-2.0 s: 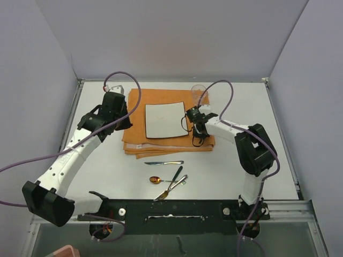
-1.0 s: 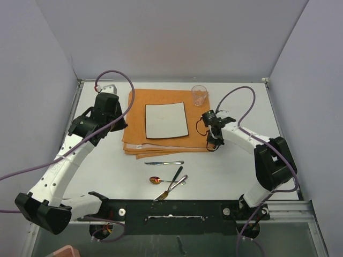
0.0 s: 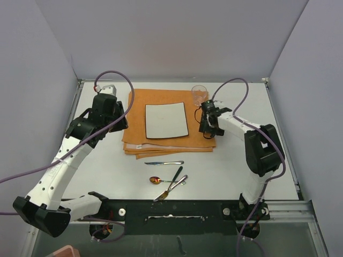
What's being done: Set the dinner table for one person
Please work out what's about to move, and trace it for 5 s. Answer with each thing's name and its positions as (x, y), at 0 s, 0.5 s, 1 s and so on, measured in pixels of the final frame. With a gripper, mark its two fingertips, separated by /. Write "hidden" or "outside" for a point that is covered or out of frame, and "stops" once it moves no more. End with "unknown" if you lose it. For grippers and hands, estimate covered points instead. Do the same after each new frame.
orange cloth placemat: (168, 123) (168, 123) (181, 127) (186, 128) stops
white square plate: (166, 120) (167, 120) (179, 126) (183, 127) stops
clear drinking glass: (199, 95) (199, 95) (213, 100) (217, 102) stops
robot's left gripper: (119, 123)/(126, 122) (116, 119)/(123, 118) (116, 116)/(123, 115) (137, 121)/(147, 120) (158, 112)/(164, 111) (155, 109)/(162, 108) (156, 115)/(162, 113) (159, 114)/(165, 112) (160, 104)/(166, 102) (161, 109)/(167, 108) (162, 114)/(168, 112)
robot's right gripper: (205, 132)/(217, 134) (209, 135)/(210, 136) (223, 142)/(224, 142) (219, 128)/(234, 131) (206, 123)/(216, 125) (201, 128)/(212, 129) (204, 135)/(216, 137) (205, 136)/(217, 138) (206, 137)/(218, 139) stops

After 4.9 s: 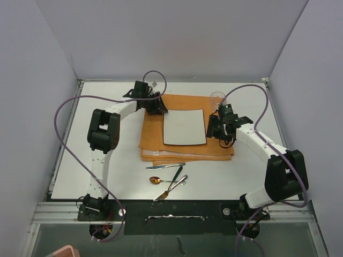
robot's left gripper: (162, 113)/(167, 111) (166, 112)/(168, 111) (167, 109)/(169, 108) (172, 106)/(174, 105) (171, 110)/(172, 109) (170, 110)/(171, 109) (167, 108)/(168, 108) (165, 109)/(170, 108) (160, 99)/(168, 98) (151, 98)/(159, 100) (136, 119)/(147, 122)
robot's right gripper: (208, 136)/(220, 138) (209, 137)/(221, 139) (209, 137)/(222, 139) (210, 138)/(222, 140) (202, 139)/(213, 142) (203, 140)/(207, 141) (203, 137)/(205, 137) (199, 135)/(207, 137) (209, 120)/(215, 121) (208, 115)/(219, 115) (209, 97)/(216, 99)

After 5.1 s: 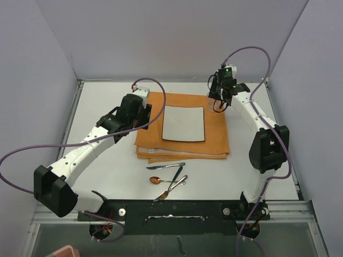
clear drinking glass: (214, 101) (214, 101) (214, 100) (214, 100) hidden hidden hidden hidden hidden (200, 162) (201, 163)
robot's left gripper: (136, 118)/(147, 121) (139, 119)/(149, 121) (139, 119)/(150, 122) (140, 120)/(150, 123) (139, 120)/(150, 123) (139, 122)/(150, 124) (143, 124)/(154, 127) (139, 122)/(150, 124) (131, 118)/(142, 118) (122, 102)/(134, 102) (111, 86)/(124, 84)
robot's right gripper: (211, 95)/(218, 97) (209, 104)/(216, 104) (206, 98)/(214, 99) (205, 100)/(212, 100) (207, 104)/(209, 104) (203, 107)/(206, 106) (202, 124)/(204, 122) (207, 148)/(210, 146) (200, 165)/(202, 163) (192, 168)/(194, 167) (190, 167)/(193, 166)

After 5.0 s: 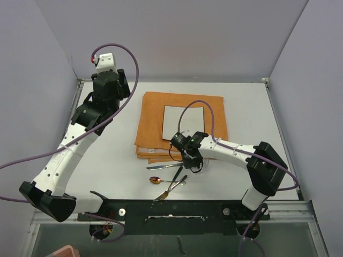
clear drinking glass: (201, 163) (201, 163) (201, 163) (201, 163) (201, 163) (201, 163) (199, 162) (203, 134) (210, 106) (217, 97) (213, 100)
robot's left gripper: (111, 86)/(124, 84) (110, 89)/(123, 87) (116, 103)/(129, 102) (119, 113)/(130, 111) (120, 124)/(131, 123) (119, 124)/(131, 122) (120, 124)/(131, 122) (119, 123)/(131, 122) (120, 125)/(131, 123) (121, 127)/(132, 126) (122, 129)/(133, 128)
robot's right gripper: (190, 167)/(193, 166) (190, 165)/(199, 164) (183, 156)/(198, 154) (213, 140)/(222, 142) (211, 153)/(218, 155) (207, 158)/(214, 159) (207, 163)/(209, 163) (212, 120)/(214, 120) (216, 108)/(218, 109) (224, 99)/(226, 99) (219, 102)/(221, 103)

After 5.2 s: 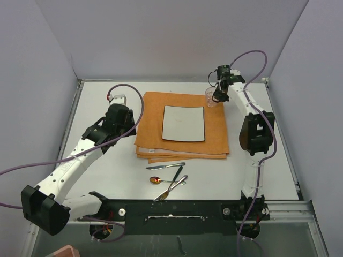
robot's left gripper: (122, 129)/(133, 128) (121, 130)/(132, 129) (120, 130)/(131, 129) (121, 130)/(132, 130) (124, 134)/(138, 135) (107, 130)/(122, 124) (103, 129)/(118, 123) (100, 128)/(114, 122) stops
robot's right gripper: (219, 99)/(221, 100) (221, 100)/(223, 101) (218, 99)/(224, 102) (221, 76)/(234, 81) (174, 134)/(185, 126) (187, 176)/(191, 161) (181, 196)/(179, 179) (179, 196)/(174, 179) (175, 194)/(170, 182) (167, 190)/(163, 179) (167, 189)/(163, 178)

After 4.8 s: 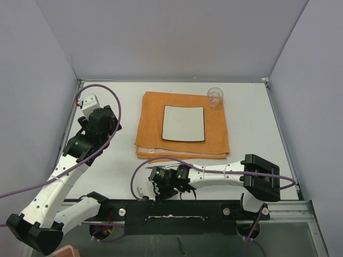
gold fork with dark handle: hidden hidden hidden hidden (168, 118) (162, 115) (157, 114) (156, 123) stops
robot's left gripper: (99, 127)/(114, 120) (99, 127)/(114, 120) (98, 127)/(113, 121) (99, 128)/(114, 121) (98, 125)/(113, 119) (96, 122)/(111, 116) (97, 122)/(112, 116) (98, 120)/(113, 114) (98, 119)/(113, 113) (102, 119)/(117, 115) (123, 123)/(137, 121)
robot's right gripper: (167, 189)/(163, 178) (161, 184)/(159, 177) (161, 174)/(160, 172) (165, 157)/(165, 156) (174, 113)/(176, 112) (155, 108)/(156, 108) (156, 113)/(158, 113) (155, 121)/(157, 121) (152, 117)/(161, 118) (165, 104)/(175, 99) (191, 160)/(197, 150)

